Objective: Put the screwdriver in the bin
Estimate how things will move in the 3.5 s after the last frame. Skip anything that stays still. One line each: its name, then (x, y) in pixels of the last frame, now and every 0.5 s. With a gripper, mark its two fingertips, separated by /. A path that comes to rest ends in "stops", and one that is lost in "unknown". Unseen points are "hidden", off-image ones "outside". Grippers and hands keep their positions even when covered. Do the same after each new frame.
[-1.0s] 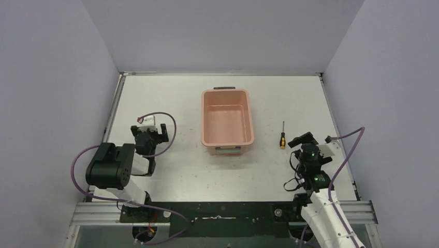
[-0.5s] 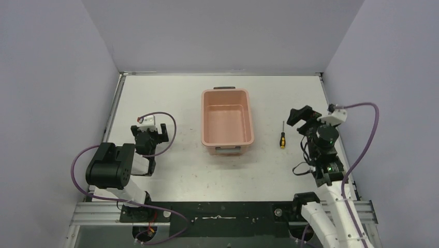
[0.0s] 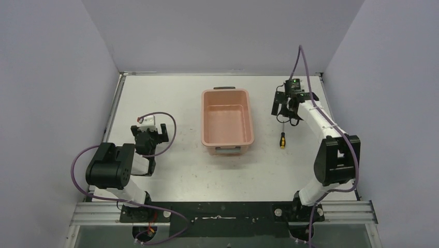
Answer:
black and yellow screwdriver: (283, 136) (283, 136) (274, 105) (225, 104) (224, 131) stops
right gripper: (273, 114)/(287, 116) (279, 135)/(285, 136) (271, 105)/(277, 106) (222, 107)/(228, 108) (220, 133)/(229, 133) (218, 128)/(232, 127) (227, 120)/(243, 120) (269, 131)/(283, 137)

